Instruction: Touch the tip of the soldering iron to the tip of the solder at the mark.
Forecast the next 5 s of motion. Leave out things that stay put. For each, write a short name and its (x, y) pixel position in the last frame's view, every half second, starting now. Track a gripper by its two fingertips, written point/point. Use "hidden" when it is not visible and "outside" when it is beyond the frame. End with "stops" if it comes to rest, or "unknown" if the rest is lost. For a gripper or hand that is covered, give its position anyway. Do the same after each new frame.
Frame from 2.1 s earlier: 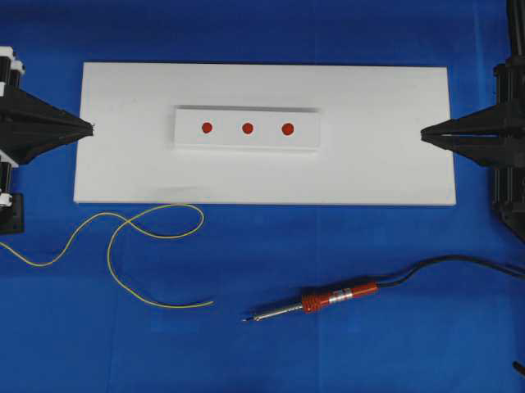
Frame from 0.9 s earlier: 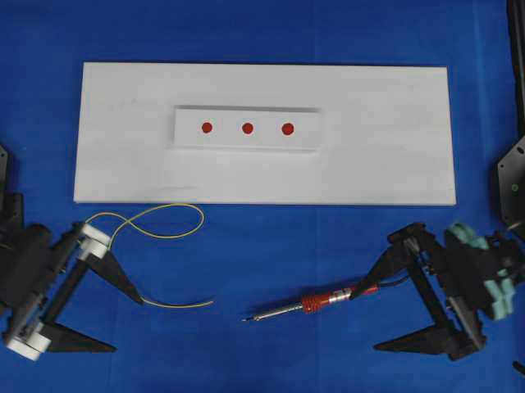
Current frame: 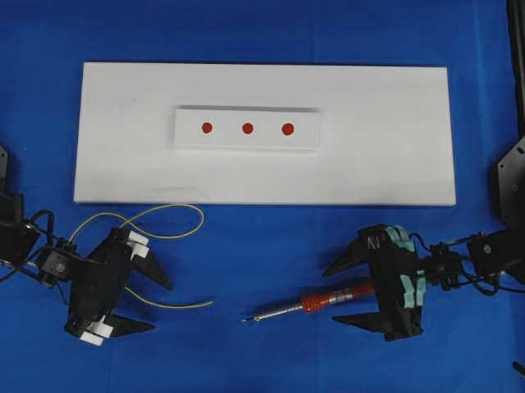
red-handled soldering iron: (318, 301) (316, 294) (317, 297) (332, 303) (335, 285) (331, 193) (333, 133) (333, 132) (333, 131) (321, 130) (305, 129)
yellow solder wire: (121, 248) (121, 247) (121, 246) (120, 246) (121, 241) (122, 210) (125, 188) stops
robot's left gripper: (169, 287)/(148, 332) (154, 301)/(151, 307) (152, 304)/(150, 309) (144, 307)/(141, 312) (150, 292)/(148, 298) (169, 201)/(169, 207) (177, 145)/(177, 151) (177, 144)/(177, 149) (165, 145)/(166, 151) stops
robot's right gripper: (337, 322)/(329, 270) (328, 301)/(326, 289) (329, 304)/(328, 297) (348, 311)/(346, 304) (347, 295)/(346, 287) (341, 194)/(341, 187) (342, 140)/(344, 134) (342, 140)/(344, 133) (342, 140)/(343, 133) (339, 138)/(341, 131) (313, 137)/(314, 130)

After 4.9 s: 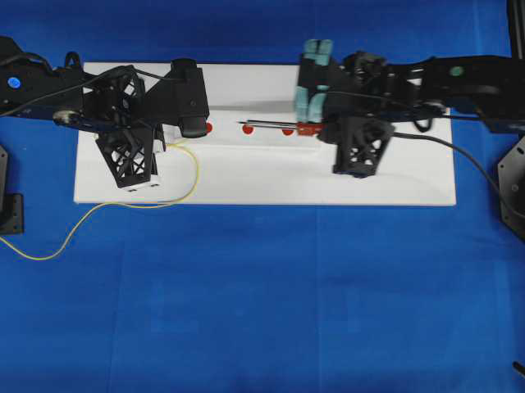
red-handled soldering iron: (310, 129) (281, 129) (276, 129) (277, 129) (277, 129) (277, 129) (277, 129) (277, 129) (277, 129) (277, 129) (279, 125)
yellow solder wire: (124, 188) (124, 188) (124, 188) (124, 188) (124, 188) (125, 188) (125, 188) (125, 188) (125, 188) (114, 186) (107, 184)
robot's left gripper: (167, 144)/(167, 149) (166, 144)/(167, 149) (166, 144)/(167, 150) (167, 146)/(167, 151) (168, 146)/(169, 151) (169, 146)/(169, 151) (169, 146)/(169, 151) (169, 146)/(169, 151) (169, 146)/(169, 151) (151, 137)/(152, 143) (124, 134)/(125, 139)
robot's right gripper: (318, 136)/(320, 130) (287, 137)/(288, 130) stops

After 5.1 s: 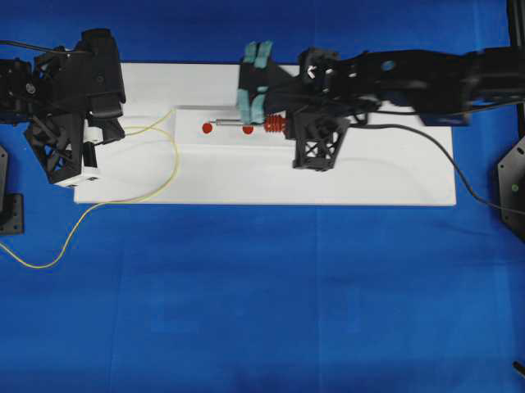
red-handled soldering iron: (279, 124) (314, 121) (327, 121) (330, 121) (331, 121) (329, 125) (327, 128) (318, 130) stops
yellow solder wire: (106, 184) (106, 184) (112, 185) (124, 187) (134, 187) stops
robot's left gripper: (125, 133)/(125, 139) (124, 134)/(124, 139) (145, 136)/(145, 141) (203, 149)/(204, 154) (210, 150)/(211, 155) (209, 145)/(210, 150) stops
robot's right gripper: (287, 131)/(288, 124) (336, 131)/(337, 125) (336, 130)/(337, 123) (340, 128)/(341, 121) (341, 129)/(342, 123) (341, 131)/(343, 125) (340, 134)/(341, 128) (326, 138)/(328, 131) stops

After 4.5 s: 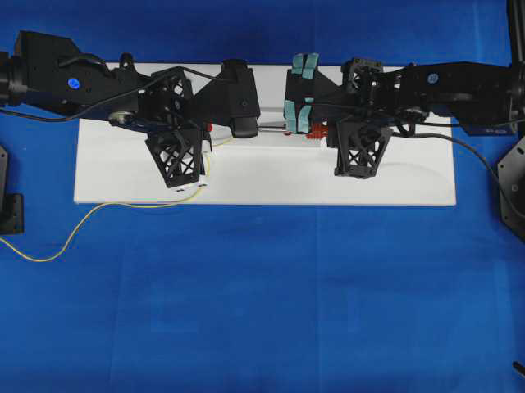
red-handled soldering iron: (317, 130) (317, 130) (317, 130) (317, 130) (317, 130) (318, 130) (318, 130) (348, 124) (372, 124) stops
yellow solder wire: (135, 186) (135, 186) (135, 186) (135, 186) (135, 186) (130, 186) (124, 185) (122, 185) (122, 185) (134, 184) (146, 183)
robot's left gripper: (212, 145)/(213, 150) (211, 145)/(212, 151) (211, 146)/(212, 151) (211, 146)/(212, 151) (211, 147)/(212, 152) (190, 138)/(190, 143) (172, 136)/(173, 141) (171, 136)/(172, 141) (173, 135)/(173, 141) (225, 139)/(226, 145) (253, 144)/(253, 149)
robot's right gripper: (328, 139)/(330, 132) (328, 139)/(329, 133) (328, 139)/(329, 132) (328, 139)/(330, 132) (328, 138)/(329, 132) (328, 139)/(330, 133) (328, 139)/(329, 132) (354, 130)/(356, 123) (386, 135)/(388, 128) stops

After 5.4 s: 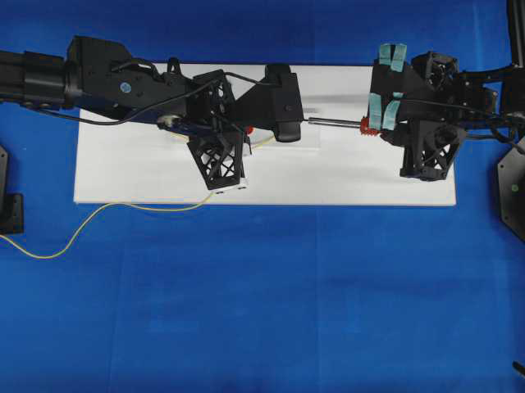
red-handled soldering iron: (374, 126) (370, 131) (362, 132) stops
yellow solder wire: (148, 183) (148, 184) (149, 184) (149, 184) (149, 184) (149, 184) (149, 184) (149, 184) (148, 184) (141, 184) (131, 185)
robot's left gripper: (251, 148)/(251, 153) (252, 150)/(253, 155) (255, 149)/(255, 155) (254, 150)/(254, 155) (254, 150)/(254, 155) (254, 149)/(254, 155) (253, 150)/(254, 155) (253, 149)/(254, 154) (254, 149)/(254, 155) (227, 139)/(228, 145) (200, 137)/(201, 142)
robot's right gripper: (384, 135)/(385, 129) (379, 139)/(381, 133) (370, 142)/(371, 135) stops

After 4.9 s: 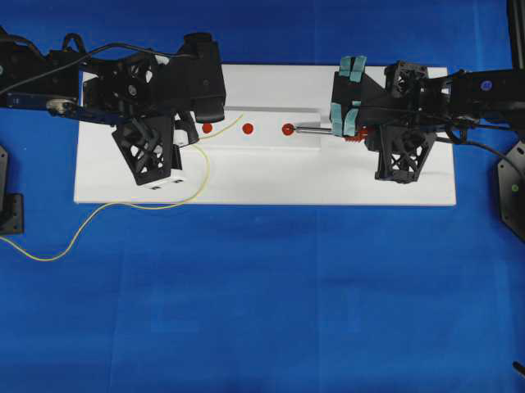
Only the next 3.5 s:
red-handled soldering iron: (358, 133) (379, 121) (391, 136) (371, 210) (350, 274) (337, 277) (330, 279) (330, 279)
yellow solder wire: (131, 185) (130, 185) (128, 189) (123, 216) (122, 248) stops
robot's left gripper: (201, 137)/(201, 143) (194, 136)/(195, 141) (193, 136)/(194, 142) (169, 245)/(169, 251) (161, 294)/(160, 299) (161, 291)/(159, 297) (168, 272)/(154, 319) (157, 246)/(141, 295)
robot's right gripper: (368, 141)/(369, 135) (389, 131)/(390, 124) (398, 133)/(400, 126) (382, 235)/(381, 228) (359, 281)/(357, 274) (343, 285)/(342, 278) (345, 304)/(340, 261) (362, 281)/(352, 229)

